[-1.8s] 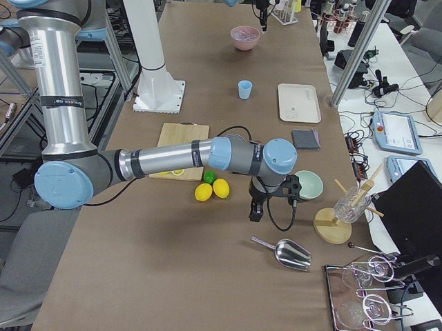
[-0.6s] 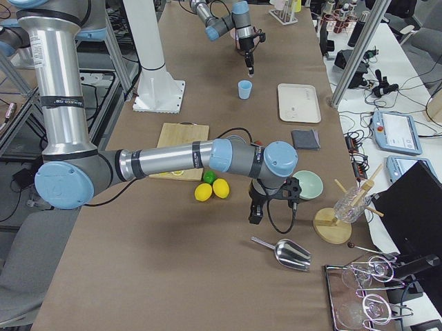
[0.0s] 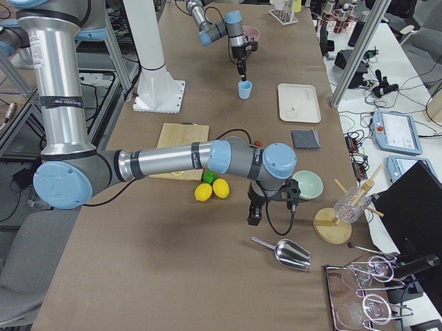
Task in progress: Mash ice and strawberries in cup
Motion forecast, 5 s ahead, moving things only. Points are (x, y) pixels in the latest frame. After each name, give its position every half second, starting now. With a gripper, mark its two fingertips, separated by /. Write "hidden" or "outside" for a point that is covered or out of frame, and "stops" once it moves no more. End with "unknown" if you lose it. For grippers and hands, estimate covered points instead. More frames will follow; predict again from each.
robot's left gripper: (245, 82)/(244, 83) (247, 81)/(245, 83) (255, 65)/(254, 70) (262, 30)/(258, 35) (253, 16)/(250, 21) (248, 16)/(249, 21) (245, 23)/(245, 29) (241, 26)/(242, 33) (238, 31)/(240, 37) (237, 33)/(239, 38) (237, 34)/(238, 39)

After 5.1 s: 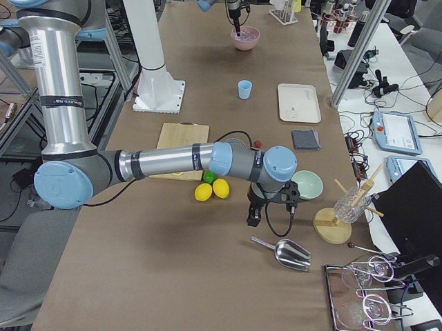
clear ice cube: (238, 37) (238, 37) (238, 37) (238, 37) (244, 31) (249, 33) (250, 50) (251, 68) (249, 75) (247, 79) (244, 83)
robot's left gripper: (237, 34)/(238, 39) (236, 35)/(237, 40) (236, 36)/(237, 40) (236, 37)/(237, 40) (239, 35)/(239, 38) (253, 26)/(253, 28) (265, 35)/(266, 37) (254, 66)/(255, 68) (242, 80)/(243, 82) stops

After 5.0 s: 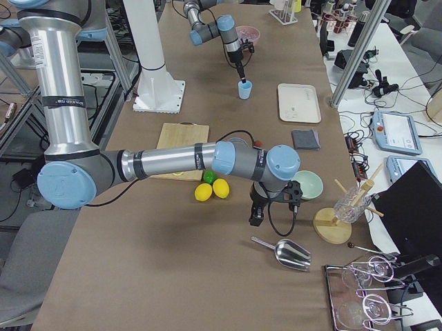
red strawberry: (258, 144) (258, 144) (258, 144) (258, 144) (258, 144) (258, 144) (258, 144) (261, 139) (265, 131) hidden hidden
robot's left gripper: (243, 79)/(245, 85) (251, 66)/(254, 72) (270, 31)/(272, 37) (277, 3)/(275, 9) outside/(277, 3) outside/(277, 2) outside/(277, 1) outside/(279, 1) outside/(279, 1) outside/(278, 0) outside
robot's right gripper: (254, 196)/(252, 220) (276, 171)/(278, 194) (280, 143)/(281, 162) (268, 129)/(270, 145) (257, 126)/(259, 141) (254, 134)/(256, 147) (257, 136)/(259, 149) (257, 141)/(258, 148) (264, 135)/(265, 140) (260, 103)/(261, 108) (247, 83)/(248, 88)

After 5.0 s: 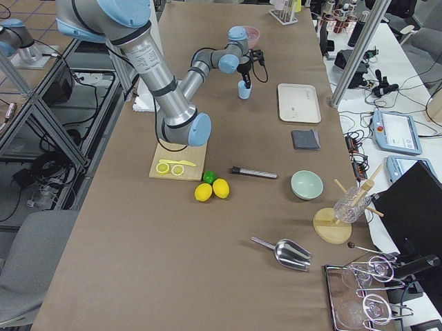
robot's right gripper: (247, 84)/(248, 88) (249, 80)/(250, 83) (247, 82)/(249, 87) (246, 77)/(249, 87) (264, 90)/(266, 103) (273, 133)/(273, 148) (277, 157)/(276, 172) (275, 163)/(274, 179) (269, 162)/(268, 177) (267, 165)/(266, 180) (265, 169)/(265, 183)

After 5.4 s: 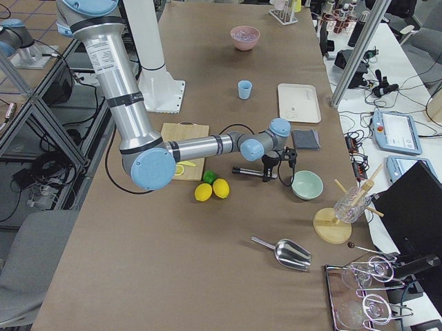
steel muddler with black tip: (254, 173) (260, 166) (270, 143) (271, 121) (264, 102) (257, 84) (255, 76) (253, 68) (251, 60) (253, 63) (254, 65)
robot's right gripper: (265, 172)/(265, 182) (270, 167)/(270, 172) (284, 146)/(284, 151) (282, 112)/(285, 117) (268, 81)/(271, 85) (259, 63)/(263, 65) (255, 55)/(258, 58) (262, 51)/(266, 55) (254, 51)/(257, 54) (255, 52)/(258, 55) (258, 52)/(261, 55)

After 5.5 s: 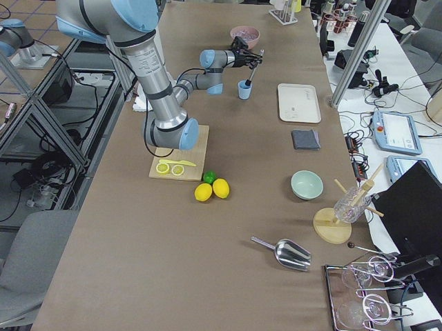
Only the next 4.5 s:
steel muddler with black tip: (255, 68) (253, 72) (251, 75) (253, 66) (255, 60) (253, 67) (252, 74) (256, 68) (261, 61) (263, 57)
robot's right gripper: (259, 59)/(262, 62) (257, 63)/(260, 66) (256, 64)/(258, 67) (256, 53)/(259, 56) (259, 50)/(261, 53) (258, 56)/(260, 59) (256, 65)/(259, 68) (256, 66)/(258, 69) (263, 56)/(266, 59) (272, 42)/(274, 45)

